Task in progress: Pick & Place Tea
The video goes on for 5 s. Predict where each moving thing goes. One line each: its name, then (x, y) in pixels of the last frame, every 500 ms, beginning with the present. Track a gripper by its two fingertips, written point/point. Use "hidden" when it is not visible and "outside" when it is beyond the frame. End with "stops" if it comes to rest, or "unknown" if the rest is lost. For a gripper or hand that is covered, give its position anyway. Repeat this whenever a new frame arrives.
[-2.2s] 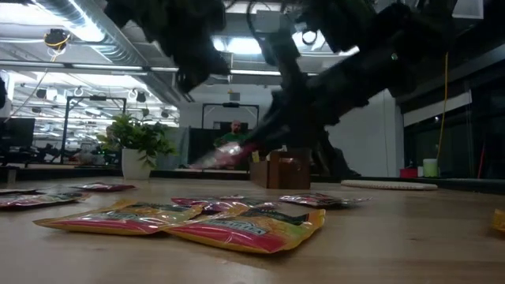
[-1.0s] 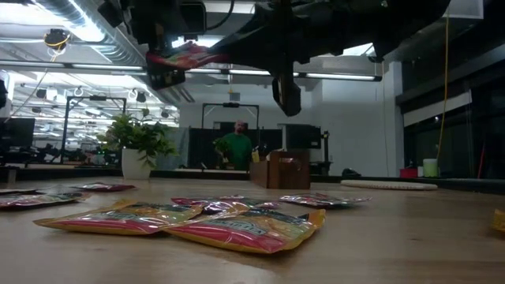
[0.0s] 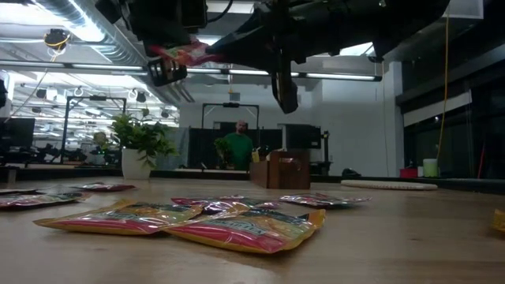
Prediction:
red tea packet: (187, 54) (196, 46) (226, 81) (252, 112) (265, 128) (260, 142) (260, 152) (260, 155) stops
robot's left gripper: (187, 45)/(187, 45) (201, 58)/(201, 58) (232, 71)/(232, 71) (247, 99)/(248, 99) (260, 117)/(260, 117) (252, 136)/(252, 136) (257, 148)/(257, 148) (262, 145)/(263, 144) (261, 146)/(266, 141) (263, 131)/(266, 129) (242, 144)/(242, 144)
robot's right gripper: (206, 56)/(207, 58) (215, 10)/(219, 33) outside outside outside outside stops

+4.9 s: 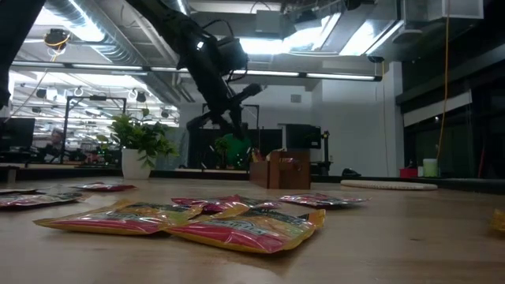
robot's left gripper: (244, 141)/(244, 141) (251, 155)/(251, 155) (273, 140)/(273, 140) (255, 143)/(255, 143) (247, 164)/(247, 164) (266, 151)/(267, 151) (282, 146)/(282, 146) (284, 76)/(284, 76) (255, 51)/(259, 44) (245, 42)/(249, 27) (239, 56)/(242, 41)
robot's right gripper: outside outside outside outside outside outside outside outside outside (312, 8)/(316, 26) (342, 85)/(342, 86)

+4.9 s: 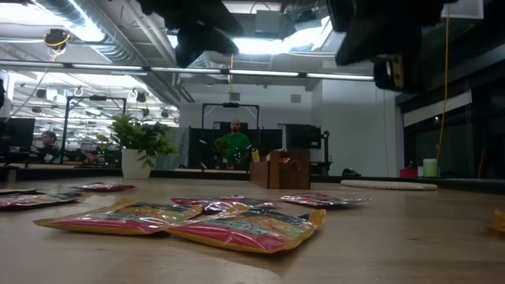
red tea packet: (322, 200) (322, 200) (322, 200) (322, 200) (317, 198) (315, 198) (312, 197) (311, 197) (310, 197) (309, 197) (305, 195)
red tea packet: (226, 204) (226, 204) (226, 204) (226, 204) (226, 204) (226, 204) (226, 204) (226, 204) (232, 201) (237, 201) (238, 202)
robot's left gripper: (238, 50)/(241, 35) (240, 87)/(244, 73) (239, 101)/(244, 89) (239, 102)/(243, 90) (241, 105)/(246, 94) (237, 149)/(253, 119) (246, 171)/(266, 131) (260, 164)/(250, 152) (269, 177)/(253, 198) (278, 172)/(261, 197) (278, 177)/(267, 190)
robot's right gripper: (337, 64)/(338, 65) (370, 148)/(370, 148) (366, 183)/(366, 183) (364, 184)/(364, 184) (363, 215)/(363, 215) (362, 216)/(362, 216) (355, 215)/(355, 215) (353, 214)/(353, 214) (350, 213)/(350, 213) stops

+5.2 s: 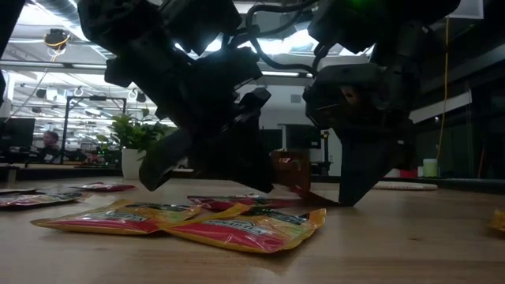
red tea packet: (304, 194) (300, 192) (303, 161) (299, 110) (292, 81) (289, 75) (291, 71) (293, 72) (289, 81) (280, 83) (282, 103)
robot's left gripper: (275, 180)/(269, 188) (272, 185)/(272, 185) (276, 149)/(276, 149) (279, 97)/(279, 97) (270, 75)/(270, 75) (268, 70)/(268, 70) (274, 59)/(274, 59) (267, 73)/(267, 72) (242, 88)/(241, 76) (227, 60)/(225, 51) (225, 57)/(222, 50)
robot's right gripper: (342, 210)/(342, 210) (338, 207)/(339, 208) (317, 106)/(319, 109) (317, 42)/(318, 47) (308, 34)/(311, 56) (308, 39)/(311, 56) (305, 58)/(308, 73) (306, 66)/(306, 66) (300, 80)/(301, 80) (286, 77)/(286, 77) (295, 96)/(295, 96)

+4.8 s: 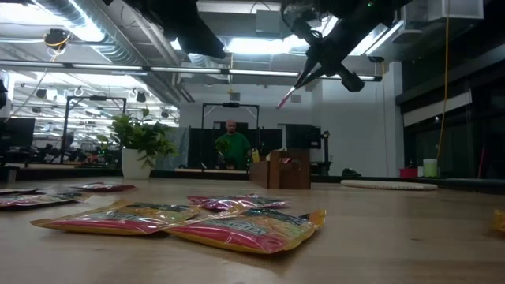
red tea packet: (287, 95) (274, 114) (279, 142) (282, 151) (282, 152) hidden hidden hidden hidden hidden hidden
robot's left gripper: (224, 58)/(222, 50) (224, 58)/(222, 50) (224, 58)/(222, 50) (224, 59)/(222, 50) (224, 59)/(222, 50) (224, 59)/(222, 50) (200, 66)/(198, 55) (154, 76)/(151, 62) (166, 58)/(163, 40) (199, 100)/(193, 84) (195, 149)/(194, 149)
robot's right gripper: (296, 90)/(296, 90) (282, 108)/(282, 108) (286, 136)/(286, 136) (287, 146)/(287, 146) (285, 145)/(288, 147) (282, 142)/(292, 148) (271, 97)/(280, 106) (255, 63)/(263, 78) (277, 40)/(284, 60) (322, 36)/(328, 59) (319, 41)/(326, 64)

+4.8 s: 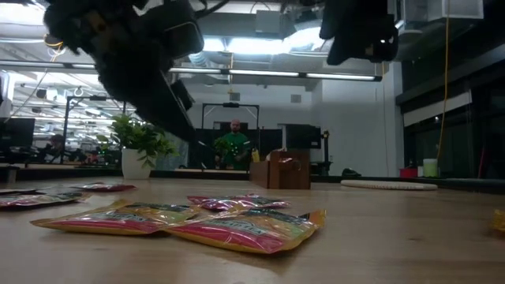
red tea packet: (238, 203) (238, 203) (238, 203) (238, 203) (241, 200) (244, 196) (245, 196) (246, 197) (247, 197) stops
robot's left gripper: (191, 136)/(184, 127) (200, 160)/(200, 160) (197, 165)/(197, 165) (193, 185)/(193, 185) (194, 203)/(194, 203) (199, 207)/(199, 207) (202, 205)/(202, 205) (205, 203)/(205, 203) stops
robot's right gripper: (321, 43)/(328, 66) (319, 42)/(327, 65) (319, 42)/(327, 65) (316, 45)/(325, 67) (316, 45)/(325, 67) (311, 62)/(326, 81) (292, 106)/(318, 131) (306, 150)/(331, 172) (321, 161)/(343, 190) (296, 166)/(317, 203) (290, 161)/(310, 201)

